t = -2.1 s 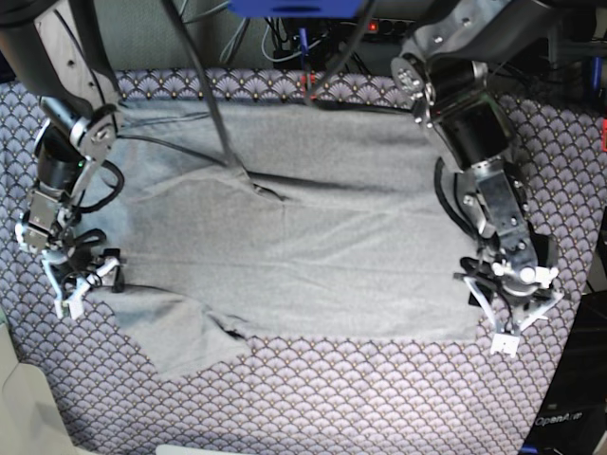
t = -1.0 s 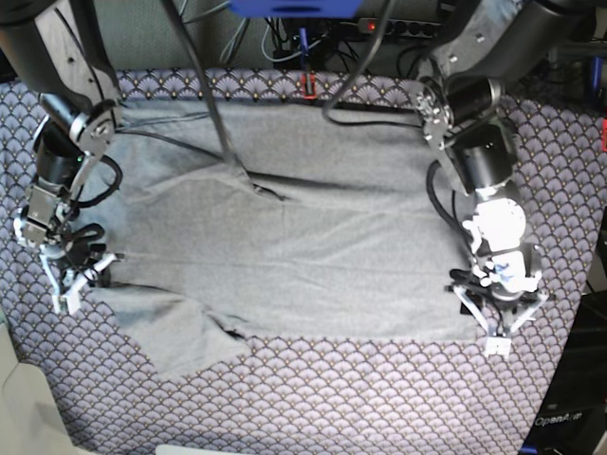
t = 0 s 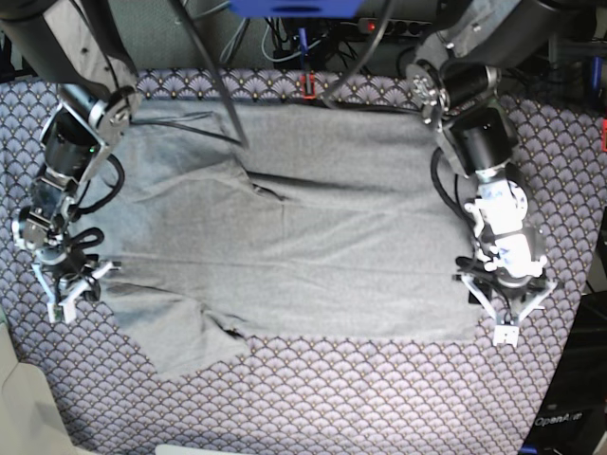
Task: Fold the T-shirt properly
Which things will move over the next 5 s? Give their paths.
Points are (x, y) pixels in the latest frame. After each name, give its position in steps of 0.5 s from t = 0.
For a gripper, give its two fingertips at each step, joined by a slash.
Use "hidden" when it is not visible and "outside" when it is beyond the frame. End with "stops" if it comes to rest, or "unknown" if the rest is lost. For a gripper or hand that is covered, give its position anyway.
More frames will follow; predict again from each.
robot's left gripper: (516, 306)/(488, 303) (513, 294)/(486, 291) (513, 290)/(485, 287) (506, 292)/(478, 289) (518, 294)/(491, 292) (534, 295)/(506, 294) (546, 289)/(517, 288) (542, 283)/(513, 282) (531, 283)/(502, 282) stops
robot's right gripper: (99, 297)/(97, 297) (102, 276)/(100, 276) (96, 273)/(94, 273) (94, 283)/(93, 283) (94, 293)/(75, 294) (113, 281)/(92, 281) (111, 282)/(103, 283) (80, 297)/(79, 297) (87, 297)/(85, 297) (82, 300)/(64, 297) (96, 280)/(75, 278)

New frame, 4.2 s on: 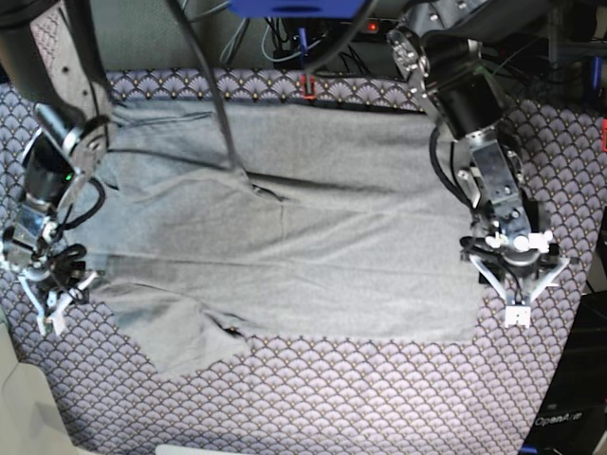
robot's left gripper: (532, 283)/(503, 282) (532, 283)/(504, 282) (533, 283)/(504, 282) (533, 284)/(504, 283) (514, 319)/(486, 320) (501, 310)/(477, 316) (483, 326)/(458, 333) (480, 312)/(456, 318) (475, 307)/(457, 312) (469, 308)/(467, 308) (460, 291)/(459, 291)
robot's right gripper: (89, 299)/(80, 299) (84, 297)/(63, 294) (104, 279)/(82, 276) (98, 277)/(97, 276) (99, 276)/(97, 276) (98, 273)/(96, 273) (98, 273)/(97, 273) (99, 274)/(97, 273) (99, 274)/(97, 274) (99, 274)/(97, 273) (87, 266)/(85, 266)

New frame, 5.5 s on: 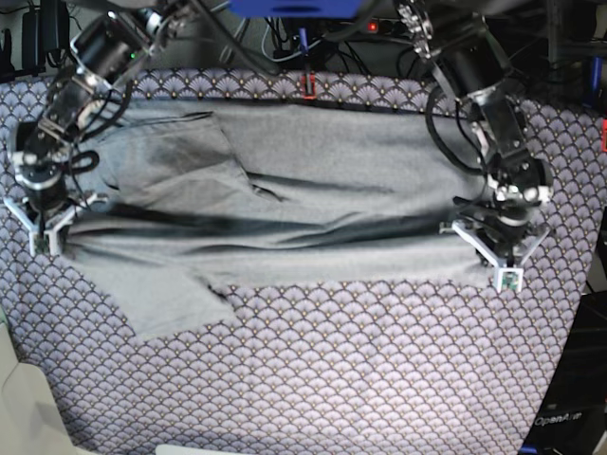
grey T-shirt: (271, 204) (264, 179) (263, 166) (263, 159) (264, 158) stops
robot's left gripper: (484, 264)/(482, 264) (496, 216)/(494, 215) (508, 194)/(507, 193) (515, 187)/(514, 186) (513, 177)/(512, 177) (518, 191)/(516, 190) (509, 176)/(508, 175) (528, 174)/(490, 164) (537, 174)/(492, 164) (551, 165)/(505, 158) (551, 165)/(505, 158)
robot's right gripper: (64, 243)/(62, 243) (55, 187)/(52, 187) (59, 151)/(56, 152) (48, 131)/(46, 130) (55, 113)/(53, 113) (63, 108)/(61, 108) (71, 101)/(69, 101) (73, 102)/(58, 101) (73, 100)/(43, 98) (42, 92)/(7, 87) (73, 173)/(34, 172)

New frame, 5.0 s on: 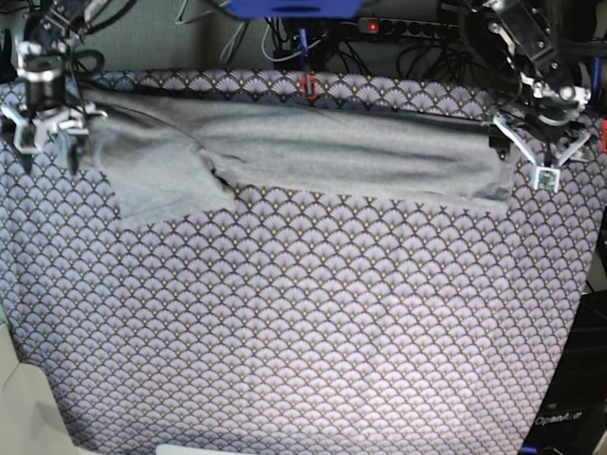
grey T-shirt: (263, 155) (263, 155) (263, 155) (263, 156) (263, 155) (267, 153) (274, 151) (280, 150) stops
robot's right gripper: (73, 173)/(34, 172) (132, 215)/(93, 223) (146, 206)/(108, 214) (151, 211)/(116, 217) (153, 207)/(138, 209) (133, 194)/(131, 195) (142, 188)/(140, 188) (157, 142)/(155, 143) (126, 126)/(124, 127) (106, 121)/(104, 122) (104, 117)/(102, 117)

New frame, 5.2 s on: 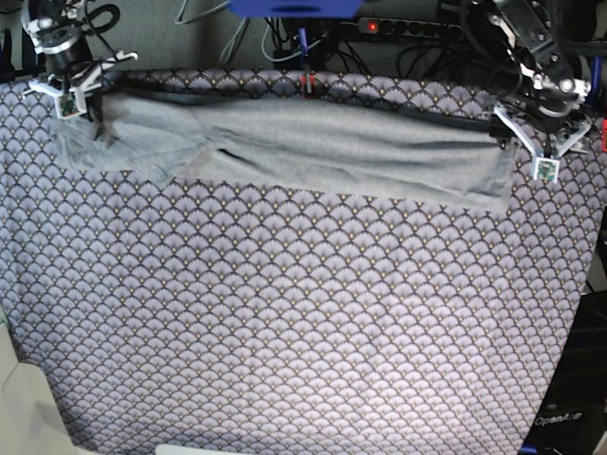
grey T-shirt: (280, 145) (280, 145) (280, 145) (280, 145) (280, 145) (280, 145) (280, 145) (280, 145) (274, 145) (268, 146) (254, 148)
robot's left gripper: (551, 155)/(506, 147) (551, 155)/(506, 147) (551, 155)/(506, 147) (563, 162)/(518, 154) (566, 174)/(520, 170) (530, 170)/(488, 170) (518, 168)/(476, 166) (514, 167)/(472, 166) (480, 172)/(476, 172) (438, 199)/(433, 198) (338, 185)/(335, 181)
robot's right gripper: (101, 119)/(99, 119) (104, 117)/(88, 122) (78, 130)/(51, 137) (16, 127)/outside (15, 105)/outside (21, 103)/outside (31, 111)/(7, 110) (36, 112)/(11, 111) stops

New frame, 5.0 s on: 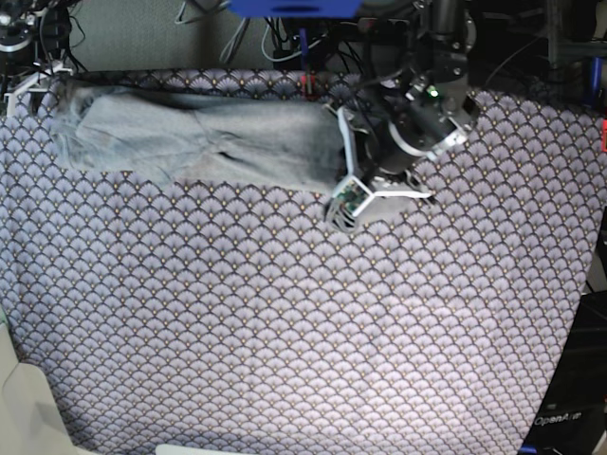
grey T-shirt: (254, 148) (239, 147) (222, 143) (220, 143) stops
robot's left gripper: (338, 185)/(335, 181) (280, 175)/(276, 172) (258, 154)/(254, 151) (253, 149)/(249, 146) (248, 155)/(243, 152) (259, 162)/(229, 140) (278, 187)/(219, 143) (351, 195)/(351, 195) (373, 191)/(373, 191) (377, 194)/(377, 194) (380, 193)/(379, 193)
robot's right gripper: (36, 112)/(12, 111) (37, 111)/(12, 111) (37, 112)/(12, 111) (37, 112)/(12, 111) (37, 112)/(12, 111) (37, 112)/(12, 111) (36, 112)/(11, 111) (12, 133)/outside (38, 141)/(6, 143) (61, 135)/(33, 131) (89, 136)/(58, 136)

